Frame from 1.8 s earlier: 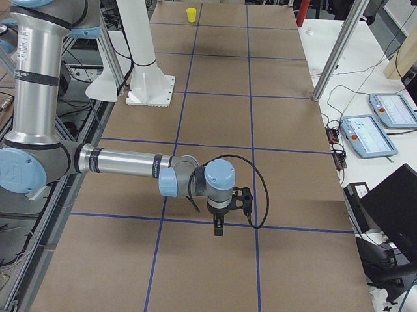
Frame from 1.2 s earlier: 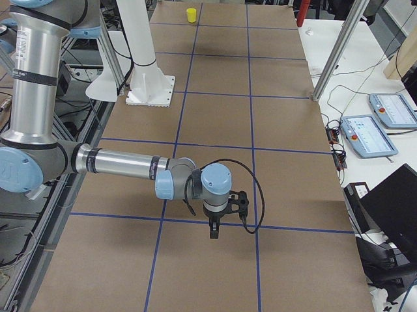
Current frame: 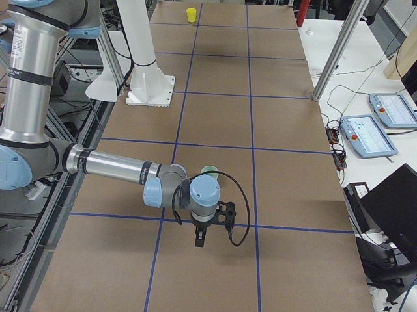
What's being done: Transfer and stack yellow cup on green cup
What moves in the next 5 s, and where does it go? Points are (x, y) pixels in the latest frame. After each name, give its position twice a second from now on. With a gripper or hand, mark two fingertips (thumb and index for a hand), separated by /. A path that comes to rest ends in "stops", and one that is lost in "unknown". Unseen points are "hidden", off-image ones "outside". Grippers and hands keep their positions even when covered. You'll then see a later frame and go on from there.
robot's left gripper: outside outside outside outside outside outside outside outside (197, 4)/(204, 2) (199, 8)/(206, 6) (199, 13)/(204, 11)
robot's right gripper: (202, 217)/(200, 241) (199, 220)/(196, 243) (197, 221)/(193, 244) (196, 221)/(193, 244) (196, 222)/(193, 245) (195, 223)/(192, 246) (195, 224)/(191, 247) (196, 223)/(192, 246) stops

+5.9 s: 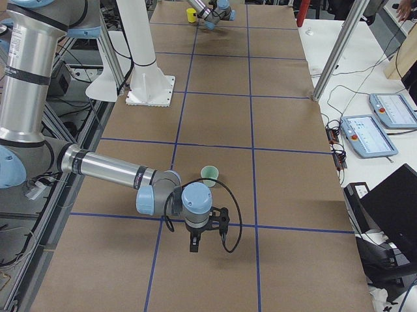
human hand: (397, 12)/(399, 20) (396, 13)/(398, 20) (395, 13)/(397, 21) (395, 13)/(396, 21) (394, 13)/(396, 21) (396, 12)/(398, 19) (399, 9)/(401, 15) (402, 6)/(404, 11) outside outside outside
robot's left gripper: (192, 16)/(197, 13) (189, 17)/(193, 14) (186, 18)/(190, 14) (184, 19)/(188, 16) (182, 18)/(186, 15) (182, 18)/(185, 15) (182, 16)/(185, 14) (185, 7)/(189, 5) outside outside outside
robot's right gripper: (197, 222)/(195, 246) (198, 222)/(195, 245) (197, 222)/(195, 245) (197, 222)/(195, 246) (197, 222)/(195, 246) (197, 222)/(195, 245) (198, 222)/(196, 245) (199, 221)/(197, 245) (202, 220)/(200, 243) (205, 217)/(203, 240) (206, 215)/(205, 238)

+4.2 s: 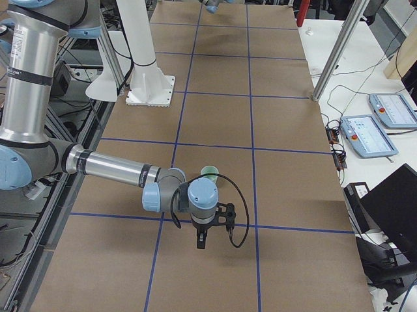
robot's left gripper: outside outside outside outside outside outside outside outside outside/(253, 2) (250, 18)/(241, 20) (235, 37)/(225, 37)
robot's right gripper: (203, 219)/(202, 242) (206, 215)/(205, 238) (207, 214)/(206, 238) (207, 214)/(206, 237) (208, 213)/(208, 236) (212, 210)/(214, 233) (220, 205)/(224, 227) (237, 190)/(243, 212) (246, 166)/(252, 188) (257, 125)/(261, 146) (257, 79)/(259, 99)

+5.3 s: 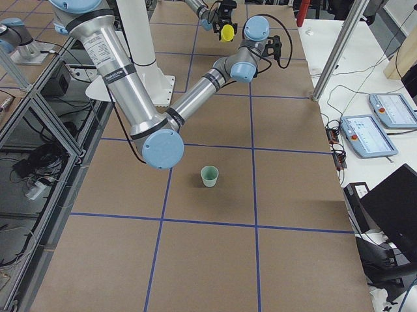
yellow cup: (227, 33) (223, 30) (219, 32) (216, 33) stops
robot's left gripper: (230, 42)/(220, 41) (227, 40)/(215, 39) (224, 35)/(212, 34) (220, 36)/(208, 35) stops
robot's right gripper: (251, 56)/(252, 74) (240, 28)/(239, 47) (232, 18)/(231, 36) (227, 18)/(224, 35) (225, 21)/(222, 38) (219, 23)/(217, 39) (214, 24)/(212, 40) (213, 28)/(211, 42) (213, 31)/(211, 43) (213, 34)/(211, 42) (212, 37)/(212, 40)

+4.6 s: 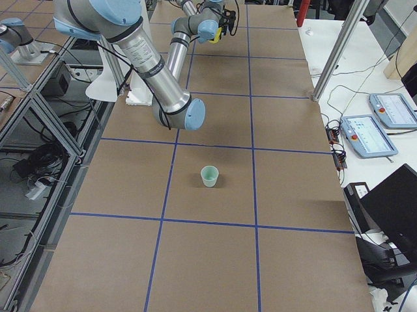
yellow cup: (214, 35) (214, 35) (214, 35) (214, 35) (214, 35) (215, 36) (216, 38) (224, 40) (231, 45) (237, 52) (242, 59)
robot's left gripper: (219, 38)/(207, 37) (218, 39)/(207, 37) (218, 39)/(206, 38) (218, 39)/(205, 37) (219, 38)/(203, 37) (219, 39)/(203, 37) (219, 39)/(203, 37) (219, 39)/(204, 37) (230, 37)/(214, 36) (254, 29)/(242, 32) (266, 22)/(257, 27)
robot's right gripper: (212, 35)/(212, 41) (213, 38)/(212, 40) (213, 38)/(212, 39) (213, 38)/(213, 39) (213, 38)/(213, 39) (213, 39)/(213, 39) (215, 42)/(215, 43) (222, 44)/(221, 45) (232, 50)/(232, 50) (240, 56)/(239, 56) (243, 64)/(243, 65)

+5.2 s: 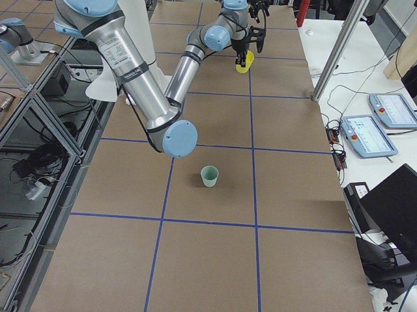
yellow cup: (244, 62) (239, 77) (233, 101) (228, 126) (222, 151) (219, 158) (216, 162) (213, 166) stops
robot's left gripper: (267, 18)/(258, 24) (265, 2)/(257, 9) outside outside outside outside stops
robot's right gripper: (243, 67)/(243, 67) (239, 81)/(239, 81) (237, 101)/(237, 101) (231, 124)/(231, 125) (224, 154)/(224, 154) (218, 167)/(219, 168) (215, 171)/(215, 172) stops

